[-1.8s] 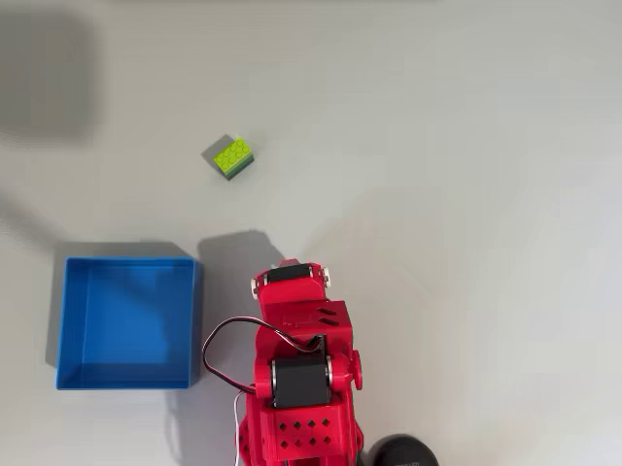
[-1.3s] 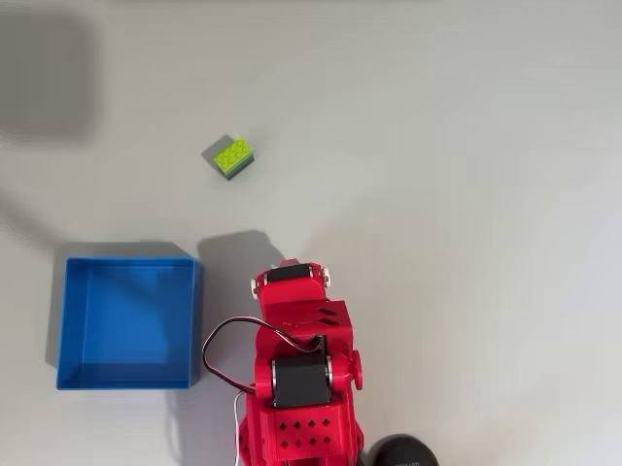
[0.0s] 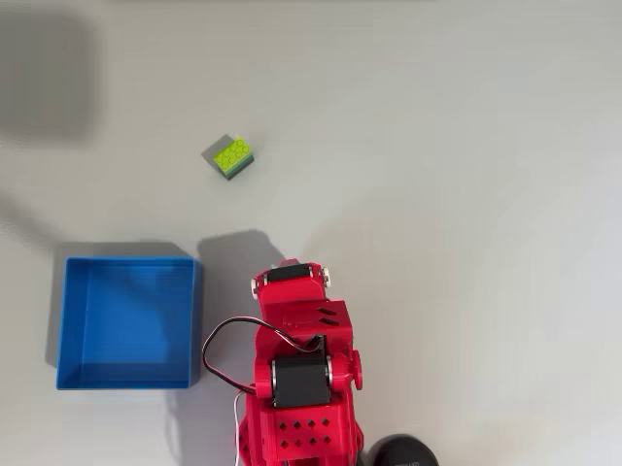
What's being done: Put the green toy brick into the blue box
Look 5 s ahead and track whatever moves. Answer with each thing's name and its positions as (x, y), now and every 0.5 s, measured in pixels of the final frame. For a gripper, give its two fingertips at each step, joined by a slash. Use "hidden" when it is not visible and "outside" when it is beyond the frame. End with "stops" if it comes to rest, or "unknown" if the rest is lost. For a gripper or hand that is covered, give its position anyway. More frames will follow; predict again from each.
red robot gripper: (290, 266)/(289, 260) (290, 266)/(289, 260) (289, 266)/(288, 260) (289, 266)/(288, 260) (273, 251)/(271, 242) (268, 245)/(264, 227) (254, 203)/(246, 167) (244, 186)/(234, 149) (239, 175)/(229, 138) (237, 169)/(230, 145) (226, 165)/(219, 144)

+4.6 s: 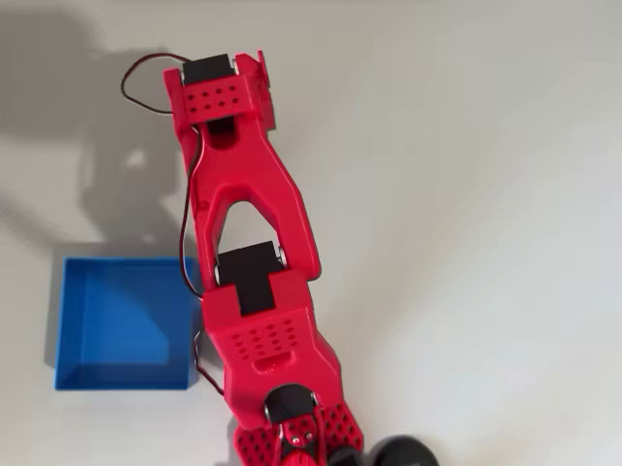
red robot gripper: (236, 168)/(230, 147) (223, 164)/(216, 143) (197, 172)/(188, 151) (150, 225)/(137, 206) (128, 281)/(108, 264) (127, 323)/(101, 306) (147, 311)/(124, 295) (182, 263)/(168, 248) (217, 215)/(212, 202) (244, 219)/(241, 207) (269, 235)/(267, 227)

